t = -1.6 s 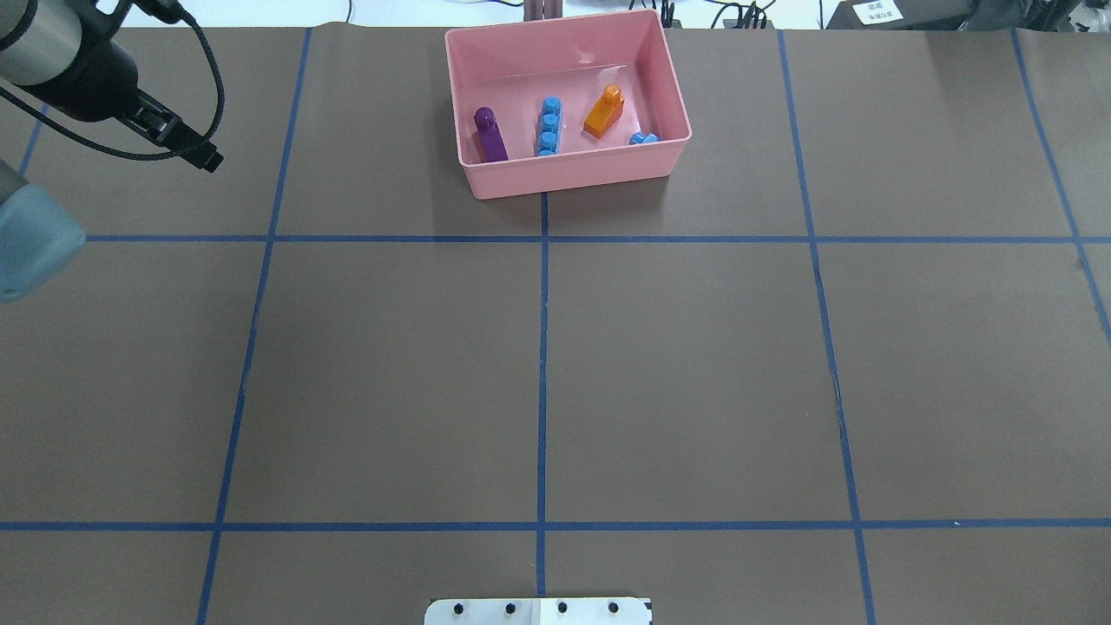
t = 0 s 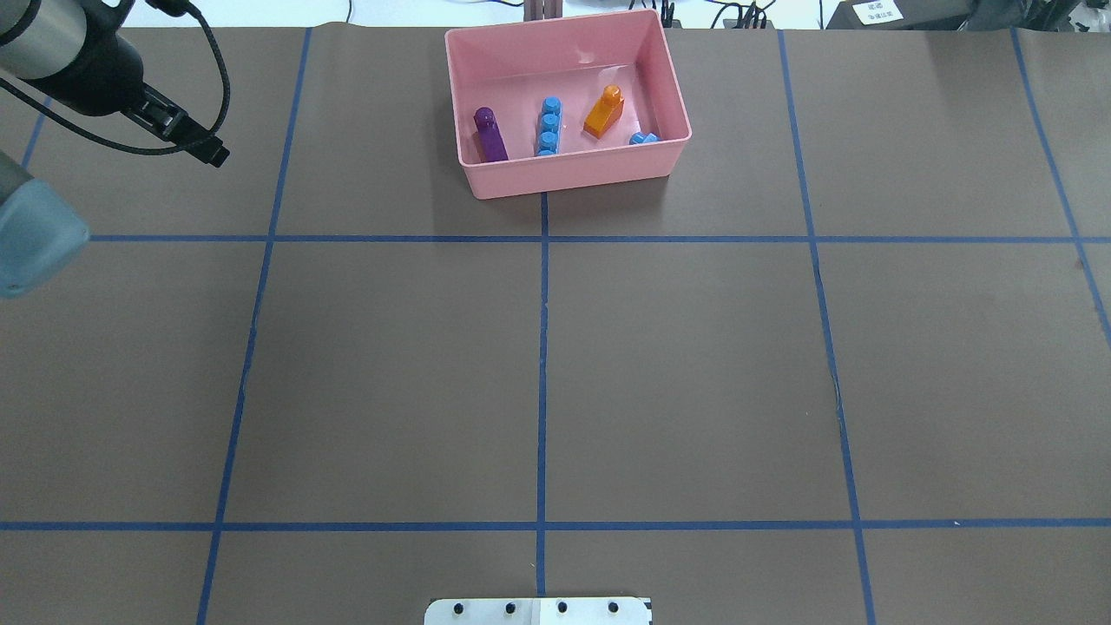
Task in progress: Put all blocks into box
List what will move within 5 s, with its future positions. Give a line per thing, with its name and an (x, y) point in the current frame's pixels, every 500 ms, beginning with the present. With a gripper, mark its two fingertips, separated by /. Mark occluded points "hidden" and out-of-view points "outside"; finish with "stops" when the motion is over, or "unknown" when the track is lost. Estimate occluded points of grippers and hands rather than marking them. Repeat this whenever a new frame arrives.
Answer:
green block: hidden hidden hidden hidden hidden (814, 97) (722, 84) (631, 72) (596, 72) (582, 112) (576, 137)
robot's left gripper: (163, 117)/(222, 158) (161, 119)/(220, 159) (129, 117)/(190, 156) (64, 105)/(129, 144) (30, 116)/(96, 154) outside/(71, 149) outside/(69, 144) outside/(70, 145) stops
robot's right gripper: outside outside outside outside (1024, 159)/(1048, 158) (876, 81)/(901, 85) (710, 54)/(735, 59) (620, 41)/(644, 47) (585, 55)/(608, 60) (580, 99)/(604, 103) (566, 100)/(619, 107)

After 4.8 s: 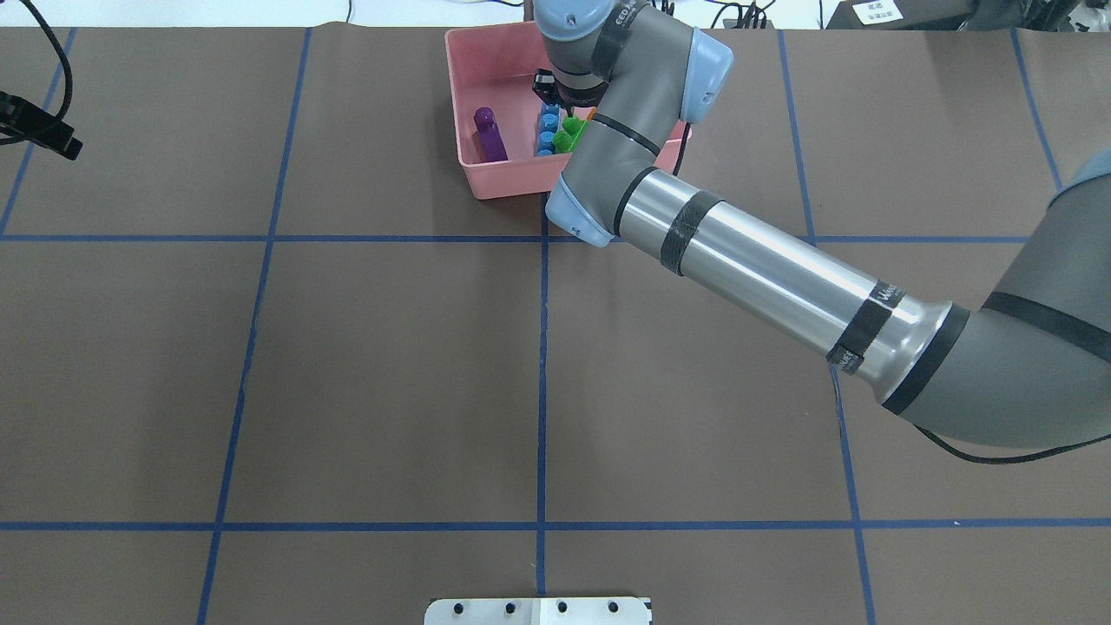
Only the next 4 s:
robot's left gripper: outside/(73, 151) outside/(63, 161) outside/(15, 214) outside outside outside outside outside outside
robot's right gripper: (576, 109)/(612, 115) (578, 73)/(643, 76) (667, 40)/(739, 37) (815, 38)/(884, 29) (995, 62)/(1065, 48) outside outside outside outside

